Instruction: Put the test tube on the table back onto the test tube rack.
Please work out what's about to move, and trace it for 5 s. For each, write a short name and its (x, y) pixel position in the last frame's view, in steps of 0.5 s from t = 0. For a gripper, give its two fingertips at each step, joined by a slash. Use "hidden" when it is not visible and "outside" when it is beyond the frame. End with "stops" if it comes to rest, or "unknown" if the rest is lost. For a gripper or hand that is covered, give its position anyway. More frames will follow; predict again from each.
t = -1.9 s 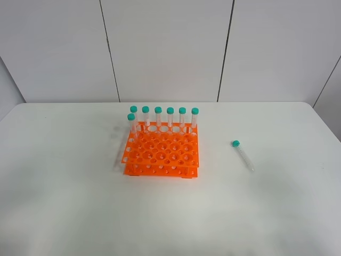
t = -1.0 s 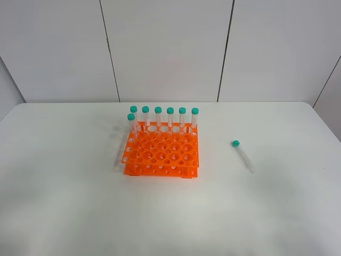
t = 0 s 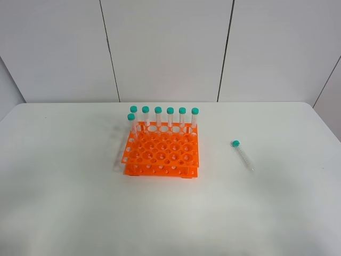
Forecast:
clear test tube with green cap: (244, 155) (244, 155) (244, 155) (244, 155) (244, 155) (244, 155) (244, 155) (243, 155) (243, 150) (244, 126) (224, 95)
right gripper: outside outside outside (278, 130)/(293, 128) (262, 153)/(275, 151) (249, 161)/(261, 159) (239, 165)/(250, 162) (244, 169)/(253, 166) (247, 163)/(252, 160) (248, 140)/(253, 137) (225, 111)/(230, 108)

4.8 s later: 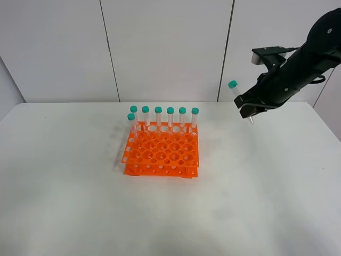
clear test tube with green cap: (241, 101) (186, 83) (140, 74) (140, 96) (143, 120) (147, 131) (147, 130) (148, 129) (149, 127) stops
left gripper: outside outside outside outside outside outside outside outside (29, 157)/(15, 140) (86, 116)/(73, 100) (119, 107)/(107, 92)
right gripper: (243, 116)/(248, 114) (188, 99)/(193, 95) (142, 92)/(150, 86) (140, 116)/(150, 108) (140, 139)/(152, 130) (144, 149)/(156, 141) (144, 148)/(156, 140) (145, 148)/(156, 139) (146, 145)/(157, 138) stops

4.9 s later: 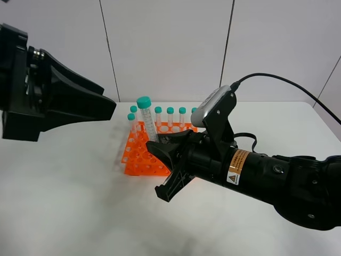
clear test tube with green cap: (150, 126) (151, 126) (151, 126) (151, 126) (151, 126) (150, 119) (147, 110) stops
left gripper: (115, 108)/(103, 92) (133, 104)/(120, 91) (146, 109)/(138, 98) (153, 110)/(151, 102) (155, 109)/(155, 102) (156, 101)/(156, 94) (153, 92)/(153, 85) stops
right gripper: (147, 145)/(158, 137) (148, 144)/(159, 137) (148, 144)/(159, 137) (148, 144)/(159, 137) (147, 144)/(159, 136) (147, 148)/(161, 136) (162, 149)/(177, 138) (202, 144)/(216, 136) (243, 140)/(250, 132) (271, 132)/(278, 125) (290, 123)/(298, 112)

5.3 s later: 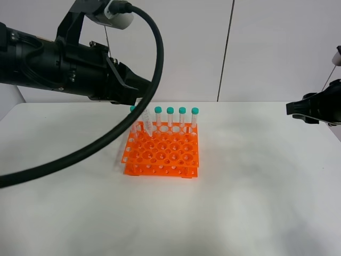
left gripper: (150, 92)/(150, 85) (150, 92)/(150, 85) (150, 92)/(150, 85) (150, 93)/(150, 86) (150, 95)/(150, 88) (150, 96)/(150, 89) (150, 95)/(151, 88) (149, 93)/(150, 86) (144, 93)/(146, 87) (142, 96)/(144, 90) (143, 100)/(145, 95)

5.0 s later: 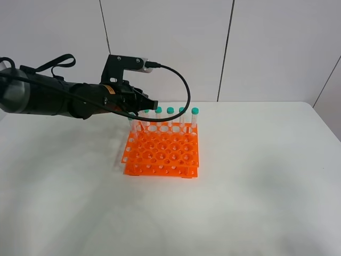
clear test tube with green cap: (141, 114) (141, 115) (143, 120) (145, 127) (146, 131) stops
left gripper: (143, 100)/(145, 95) (143, 102)/(145, 97) (144, 107)/(146, 103) (146, 114)/(148, 110) (147, 118)/(149, 114) (147, 119)/(149, 115) (147, 120)/(149, 115) (148, 120)/(150, 116) (146, 123)/(150, 116) (143, 111)/(148, 105) (107, 97)/(114, 91)

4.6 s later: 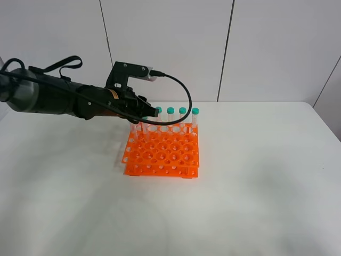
left gripper: (142, 109)/(148, 103) (102, 95)/(109, 89) (64, 83)/(73, 77) (53, 94)/(62, 90) (15, 84)/(28, 79) outside outside outside outside outside outside

